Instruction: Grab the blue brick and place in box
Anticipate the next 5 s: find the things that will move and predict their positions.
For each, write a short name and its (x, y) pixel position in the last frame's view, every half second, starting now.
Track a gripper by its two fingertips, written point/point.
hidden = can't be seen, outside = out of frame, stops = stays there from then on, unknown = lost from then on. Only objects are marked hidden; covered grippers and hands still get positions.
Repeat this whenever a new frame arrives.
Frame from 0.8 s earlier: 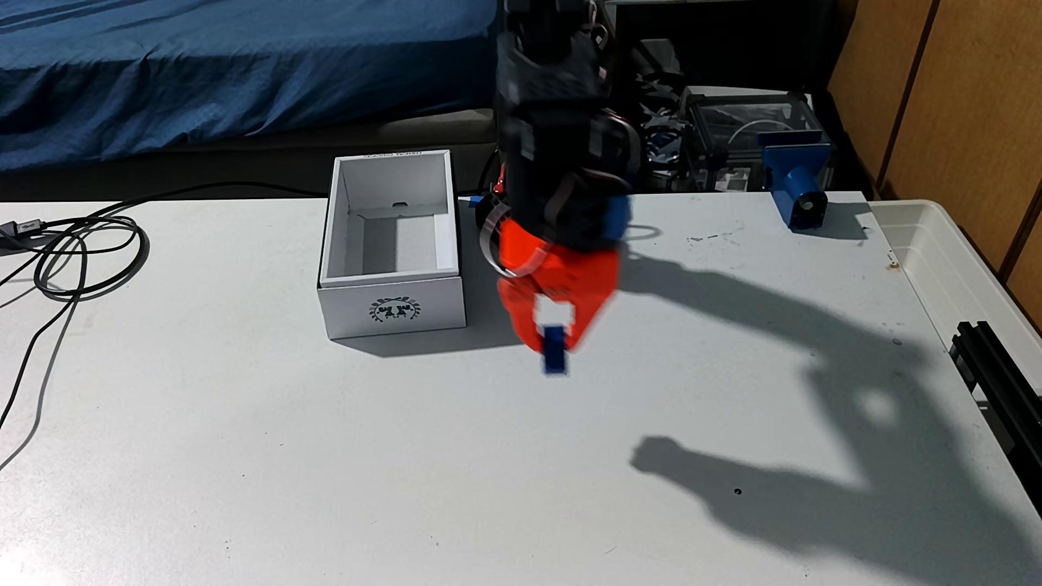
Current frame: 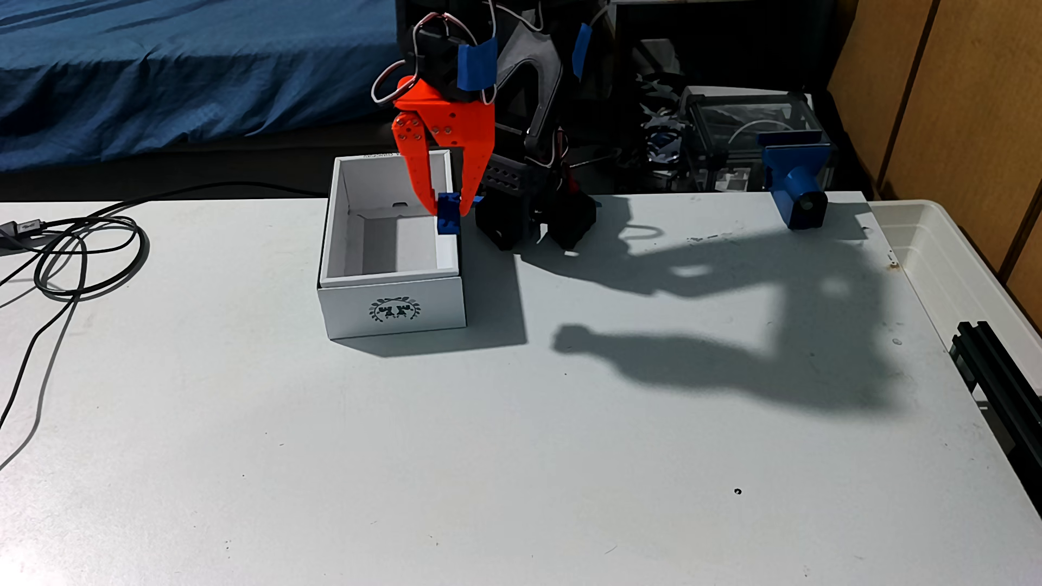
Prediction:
blue brick: (448, 213) (430, 211) (404, 222) (378, 238) (375, 236) (373, 249) (371, 260) stops
gripper: (460, 214)/(451, 215) (449, 220)/(440, 219) (415, 227)/(406, 225) (388, 245)/(379, 243) (385, 242)/(376, 239) (381, 238)/(373, 235) (374, 238)/(346, 228) (471, 214)/(445, 202) (574, 238)/(574, 229) (590, 215)/(590, 215) (563, 280)/(563, 280)

